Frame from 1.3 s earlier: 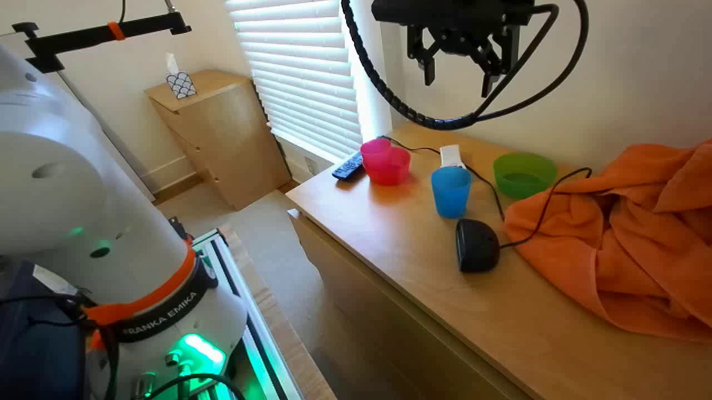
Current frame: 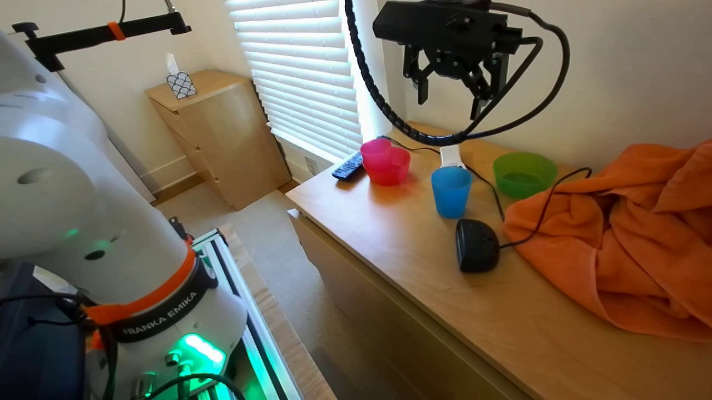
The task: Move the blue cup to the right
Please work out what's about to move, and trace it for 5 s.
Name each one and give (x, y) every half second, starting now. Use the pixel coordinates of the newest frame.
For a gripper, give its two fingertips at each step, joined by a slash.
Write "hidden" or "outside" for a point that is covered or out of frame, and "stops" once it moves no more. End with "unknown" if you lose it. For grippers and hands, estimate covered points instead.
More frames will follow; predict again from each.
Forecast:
blue plastic cup: (451, 191) (451, 191) (451, 191) (451, 192) (451, 194) (455, 192) (475, 196) (516, 231) (571, 277) (649, 339) (693, 367)
black robot gripper: (421, 104)/(474, 120) (426, 133)/(473, 151) (432, 162)/(472, 183) (440, 187)/(470, 207) (451, 193)/(466, 204) (464, 195)/(469, 199) (484, 201)/(490, 206) (523, 237)/(530, 242) (574, 285)/(581, 292) (653, 357)/(662, 365) outside

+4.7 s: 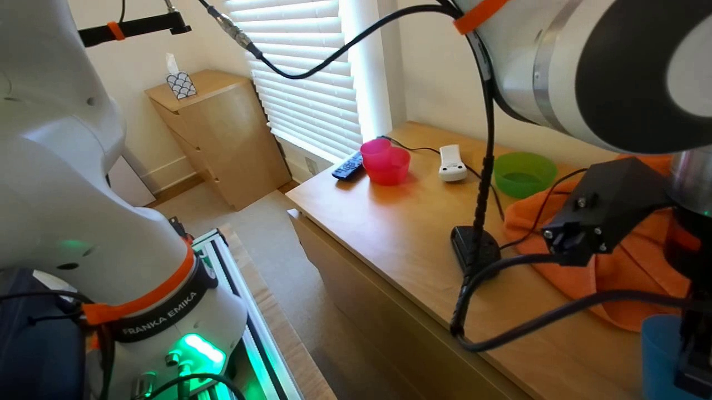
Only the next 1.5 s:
blue plastic cup: (679, 362) (700, 370) (708, 376) (709, 381)

